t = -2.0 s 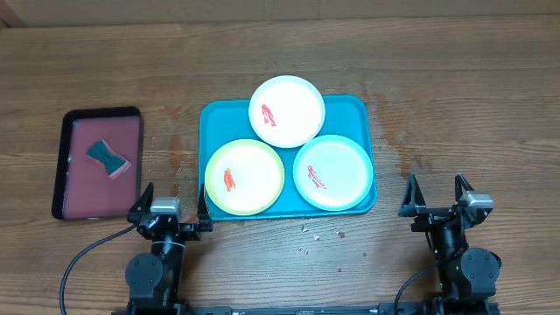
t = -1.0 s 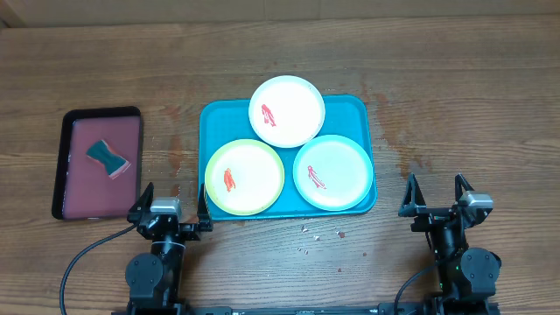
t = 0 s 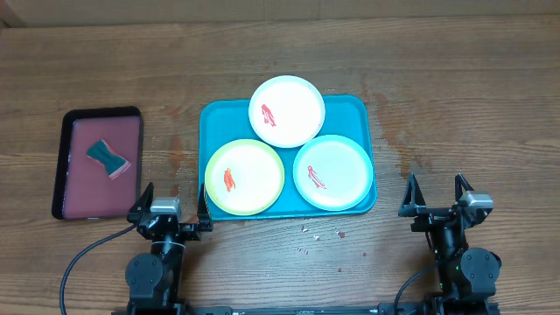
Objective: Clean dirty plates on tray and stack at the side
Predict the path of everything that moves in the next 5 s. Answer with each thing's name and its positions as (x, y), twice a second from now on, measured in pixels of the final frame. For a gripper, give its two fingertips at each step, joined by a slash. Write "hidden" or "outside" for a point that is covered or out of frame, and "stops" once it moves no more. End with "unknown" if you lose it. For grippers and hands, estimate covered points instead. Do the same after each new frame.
robot's left gripper: (153, 184)/(201, 185) (153, 182)/(201, 183) (155, 166)/(208, 179) (133, 119)/(186, 119) (73, 132)/(118, 107) (71, 161)/(96, 127) (86, 171)/(109, 142) (104, 156)/(109, 151) (104, 183)/(130, 157) (115, 171)/(125, 161) (104, 156)/(111, 149)

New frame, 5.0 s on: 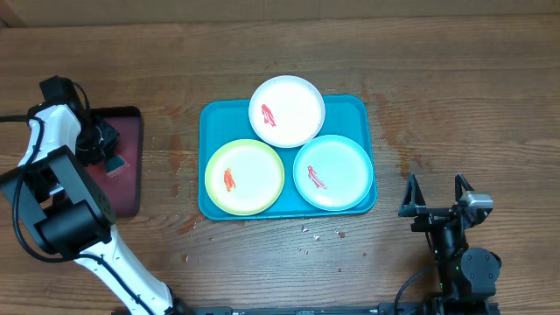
green and pink sponge: (109, 159) (108, 159) (109, 161) (112, 163) (112, 162) (113, 160) (113, 161) (103, 156) (92, 145) (92, 139) (97, 137)
robot's left gripper: (104, 156)/(111, 149) (81, 165)/(110, 139) (84, 176)/(115, 150) (118, 172)/(125, 165) (123, 170)/(124, 169) (98, 173)/(125, 146) (99, 178)/(126, 152) (112, 168)/(112, 167) (78, 132)/(79, 131) (99, 144)/(99, 144) (108, 156)/(108, 156)

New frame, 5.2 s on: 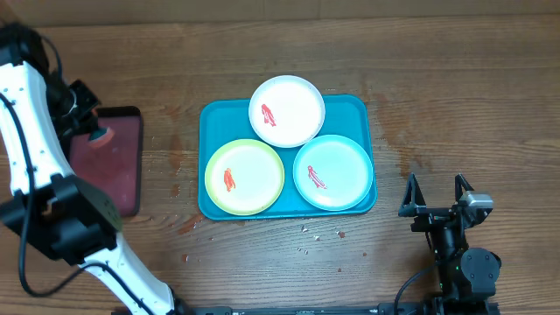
green and pink sponge: (99, 136) (221, 155) (242, 176) (241, 182) (241, 183) (241, 182) (243, 182) (245, 184) (243, 183) (230, 183) (227, 184)
robot's left gripper: (99, 132)/(99, 132) (231, 143)/(232, 143) (247, 172)/(248, 172) (244, 166)/(245, 166) (243, 172)/(243, 172) (243, 172)/(243, 172) (244, 166)/(246, 166) (237, 176)/(255, 173) (241, 171)/(247, 170) (227, 178)/(227, 178) (233, 156)/(234, 156)
robot's right gripper: (411, 174)/(456, 175) (411, 174)/(456, 175) (410, 175)/(454, 174) (379, 128)/(411, 106) (287, 137)/(302, 137) (277, 162)/(289, 159) (276, 162)/(284, 160) stops

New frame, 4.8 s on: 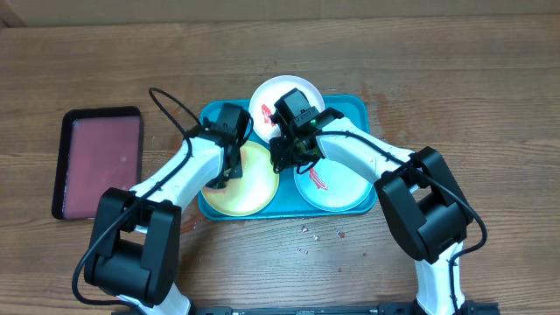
green and pink sponge: (217, 183) (241, 185) (237, 187) (218, 192) (227, 171) (229, 180) (194, 166) (161, 148) (135, 157) (109, 167) (98, 171)
yellow plate: (240, 178) (240, 178) (240, 178) (240, 178) (236, 174) (236, 173) (239, 170) (242, 162) (240, 147) (237, 133) (287, 115)
robot's left gripper: (214, 170)/(214, 170) (250, 172)/(250, 172) (231, 176)/(239, 175) (214, 184)/(214, 184) (228, 162)/(228, 162) (235, 166)/(235, 166) (200, 147)/(200, 147) (120, 147)/(120, 147) (85, 164)/(86, 164) stops
robot's right gripper: (275, 162)/(284, 160) (275, 162)/(284, 161) (275, 163)/(284, 161) (275, 163)/(284, 161) (274, 163)/(283, 162) (275, 163)/(283, 162) (280, 162)/(280, 161) (276, 140)/(276, 140) (264, 110)/(264, 110) (255, 94)/(255, 94) (282, 92)/(283, 92)

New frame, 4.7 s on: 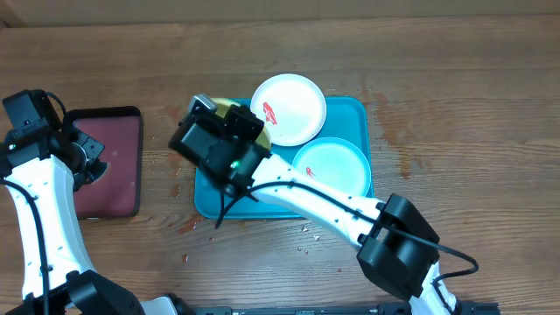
green and pink sponge: (98, 171) (98, 171) (98, 171) (100, 170) (101, 169) (105, 165) (109, 161) (160, 142) (224, 134) (241, 138) (242, 139)
yellow plate: (236, 128) (321, 106) (405, 85) (414, 95) (419, 101) stops
white plate: (288, 109) (288, 109) (288, 109) (288, 109) (288, 109) (265, 125) (237, 144) stops
robot's left gripper: (86, 164)/(86, 164) (86, 164)/(86, 164) (87, 163)/(87, 163) (89, 163)/(89, 162) (90, 162)/(90, 162) (91, 161)/(91, 161) (100, 152)/(100, 152) (153, 128)/(153, 128) (230, 126)/(231, 126) (234, 134)/(246, 132) (236, 136)/(244, 134)
robot's right gripper: (250, 110)/(250, 110) (361, 70)/(361, 70) (443, 100)/(443, 100) (441, 102)/(448, 107) (320, 89)/(340, 90) (300, 110)/(311, 109) (270, 147)/(278, 145) (271, 137)/(275, 136) stops

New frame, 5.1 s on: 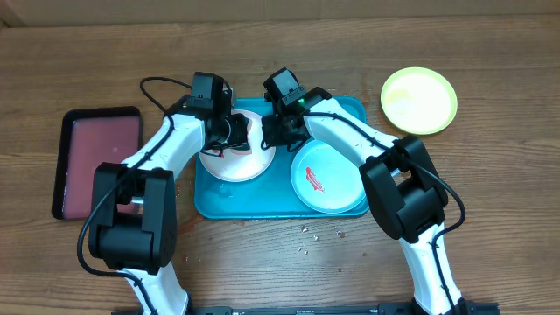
green and pink sponge: (242, 139) (224, 147) (224, 136) (196, 138) (166, 143) (126, 157) (86, 171) (87, 168) (90, 167) stops
white plate: (236, 145) (236, 145) (236, 145) (236, 146) (237, 142) (246, 118) (255, 94) (279, 99) (408, 86) (412, 90) (416, 95)
robot's left gripper: (237, 137)/(245, 136) (215, 143)/(216, 143) (225, 131)/(225, 130) (213, 142)/(213, 142) (142, 123)/(142, 123) (76, 160)/(76, 159) (78, 169)/(78, 169) (79, 168)/(79, 168) (80, 166)/(80, 165) stops
robot's right gripper: (274, 138)/(274, 138) (274, 138)/(274, 138) (274, 138)/(274, 138) (274, 138)/(275, 138) (275, 139)/(275, 139) (268, 104)/(268, 104) (267, 83)/(267, 83) (321, 80)/(321, 80) (447, 98)/(447, 98) (439, 101)/(459, 112) (336, 135)/(351, 129)

